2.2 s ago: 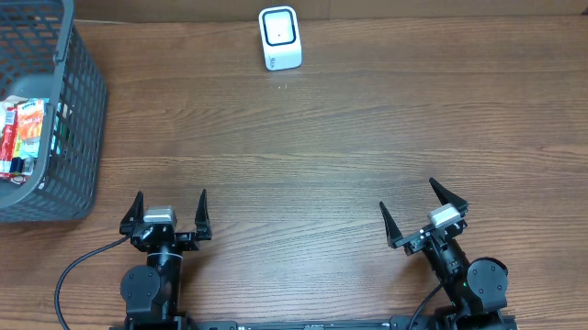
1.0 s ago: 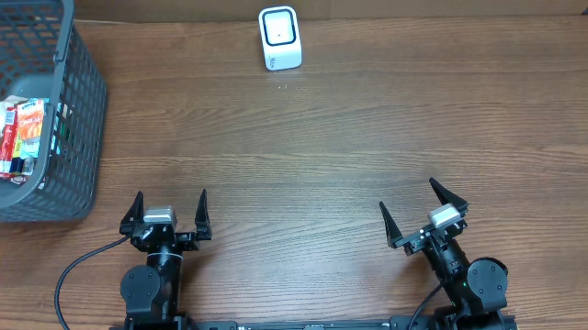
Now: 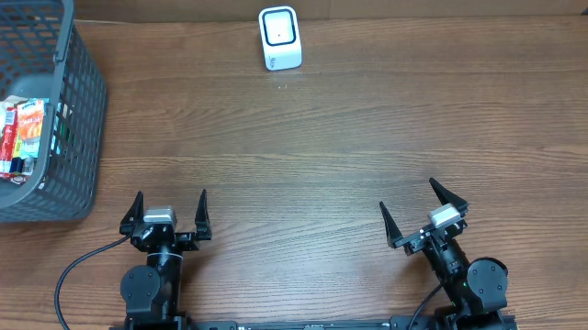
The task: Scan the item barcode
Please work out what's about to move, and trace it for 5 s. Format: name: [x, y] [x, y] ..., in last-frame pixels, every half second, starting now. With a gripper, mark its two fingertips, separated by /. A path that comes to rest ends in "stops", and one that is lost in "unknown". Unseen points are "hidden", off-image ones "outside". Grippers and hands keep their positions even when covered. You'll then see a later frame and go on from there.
robot's left gripper: [146, 194]/[196, 194] [146, 194]/[196, 194] [145, 194]/[196, 194] [145, 194]/[196, 194] [146, 194]/[196, 194] [145, 194]/[196, 194] [146, 194]/[196, 194] [146, 194]/[196, 194] [145, 194]/[196, 194] [153, 192]/[203, 195] [147, 177]/[204, 187]

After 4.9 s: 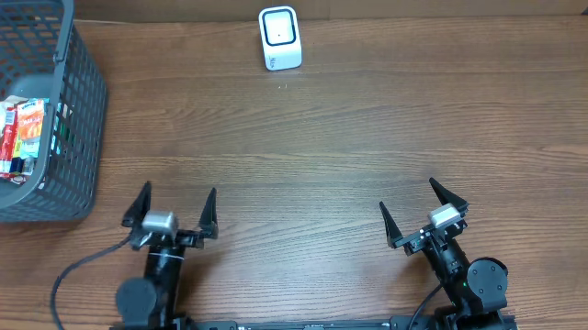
robot's left gripper: [153, 183]/[206, 189] [81, 213]/[173, 228] outside/[136, 325] outside/[96, 167] [32, 17]/[122, 28] [5, 29]/[87, 27] outside/[18, 50] outside/[18, 85] [5, 125]/[48, 109] [30, 136]/[69, 121] [38, 135]/[68, 126]

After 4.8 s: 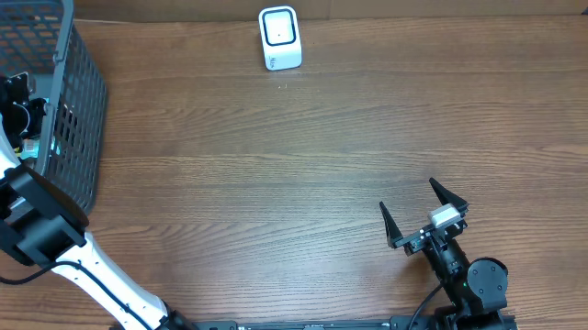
teal packet: [37, 128] [39, 128] [35, 121] hidden [35, 59] [145, 75] [257, 102] [331, 127] [365, 146] [375, 159] [377, 161]
jar with green lid: [57, 128] [57, 128] [52, 122] hidden [72, 62] [180, 88] [279, 124] [340, 148] [364, 158] [373, 168] hidden
robot's left gripper: [36, 136]/[70, 124] [43, 137]/[68, 129] [43, 135]/[63, 127] outside outside/[16, 38] [145, 73]/[173, 66] [275, 104]/[300, 107] [334, 133]/[356, 138] [358, 143]/[381, 147] [366, 160]/[387, 161] [363, 160]/[397, 164]

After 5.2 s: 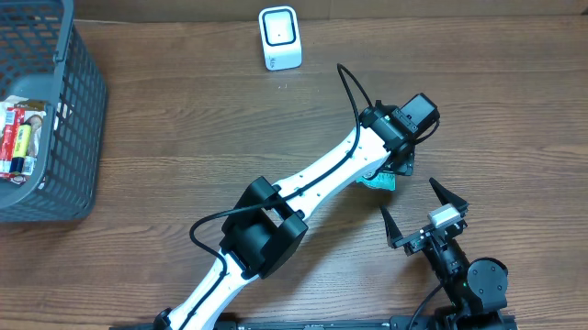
robot's left gripper: [361, 160]/[398, 164] [368, 149]/[399, 154] [365, 153]/[384, 156] [363, 154]/[385, 157] [362, 154]/[385, 158] [368, 146]/[391, 151] [378, 156]/[387, 159] [383, 159]/[391, 161] [379, 162]/[388, 164] stops

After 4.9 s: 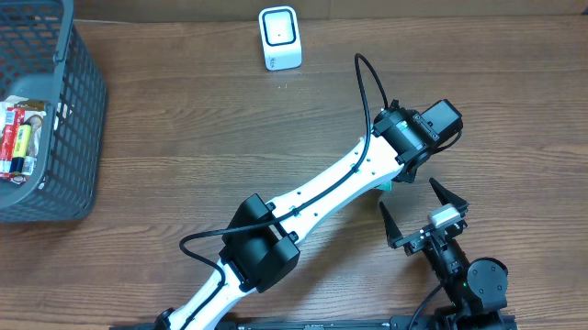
teal packet: [378, 162] [378, 162] [378, 162] [378, 161] [379, 160] [379, 160] [379, 161] [379, 161] [383, 149] [314, 124] [294, 140]
robot's left gripper: [375, 163]/[387, 166] [376, 164]/[384, 166] [378, 163]/[378, 163] [360, 149]/[360, 149] [349, 144]/[359, 146] [356, 143]/[398, 158] [364, 142]/[404, 161] [371, 151]/[393, 162] [380, 142]/[395, 149] [305, 122]/[321, 126] [276, 136]/[290, 138]

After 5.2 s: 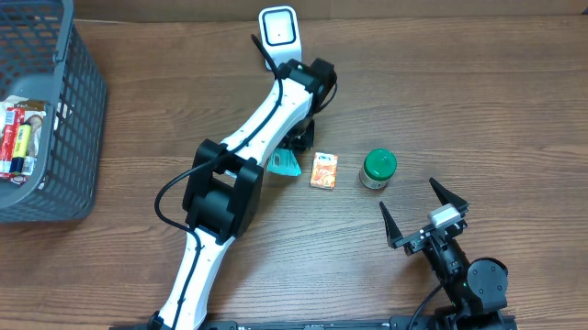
teal packet: [286, 147] [291, 168] [296, 172] [304, 179] stops
small orange packet: [324, 171] [324, 171] [325, 171] [334, 175] stops
robot's left gripper: [274, 148]/[288, 150] [281, 166]/[297, 170] [287, 171]/[304, 176] [296, 179]/[314, 183] [298, 181]/[314, 184] [290, 179]/[314, 182] [284, 171]/[313, 174] [277, 119]/[308, 123] [48, 21]/[110, 1] outside outside/[31, 111]

